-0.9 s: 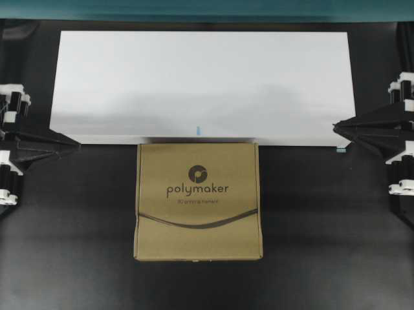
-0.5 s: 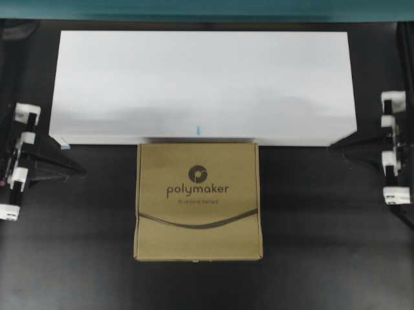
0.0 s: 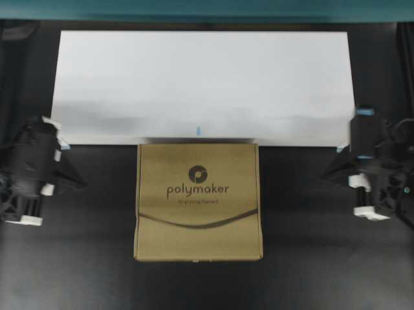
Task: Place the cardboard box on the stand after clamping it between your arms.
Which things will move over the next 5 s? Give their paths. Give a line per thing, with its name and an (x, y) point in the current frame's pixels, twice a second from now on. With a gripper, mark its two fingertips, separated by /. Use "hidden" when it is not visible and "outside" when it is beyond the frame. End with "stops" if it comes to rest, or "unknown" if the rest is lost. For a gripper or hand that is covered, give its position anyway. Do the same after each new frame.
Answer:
brown cardboard box: (199, 202) (199, 202) (199, 202) (197, 202) (193, 201) (193, 201) (195, 169) (199, 157) (196, 132) (198, 104) (199, 79)
robot's left gripper: (93, 180)/(93, 185) (114, 193)/(113, 197) (129, 181)/(121, 224) (144, 187)/(136, 226) (151, 181)/(146, 220) (147, 181)/(146, 220) (136, 140)/(140, 183) (146, 129)/(149, 173) (150, 104)/(153, 146) (155, 72)/(161, 112) (149, 41)/(161, 77)
robot's right gripper: (317, 184)/(317, 178) (286, 196)/(286, 186) (270, 220)/(272, 181) (256, 236)/(255, 197) (245, 235)/(245, 196) (247, 234)/(244, 193) (259, 209)/(258, 163) (260, 195)/(256, 149) (251, 168)/(249, 125) (245, 135)/(247, 95) (242, 105)/(245, 66)

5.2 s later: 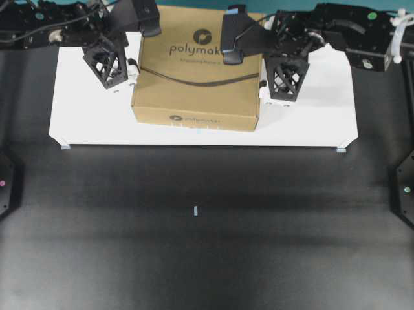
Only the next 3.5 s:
brown cardboard box: (199, 69) (199, 72) (199, 75) stops
robot's left gripper: (149, 36)/(161, 72) (142, 44)/(156, 78) (132, 53)/(144, 89) (104, 35)/(117, 77) (67, 68)/(76, 113) (54, 114)/(51, 161) (37, 117)/(31, 165) (38, 118)/(33, 165)
robot's right gripper: (242, 100)/(245, 61) (246, 102)/(248, 62) (256, 94)/(263, 56) (278, 99)/(292, 61) (287, 122)/(298, 80) (332, 167)/(330, 117) (366, 169)/(361, 119) (367, 167)/(362, 116)

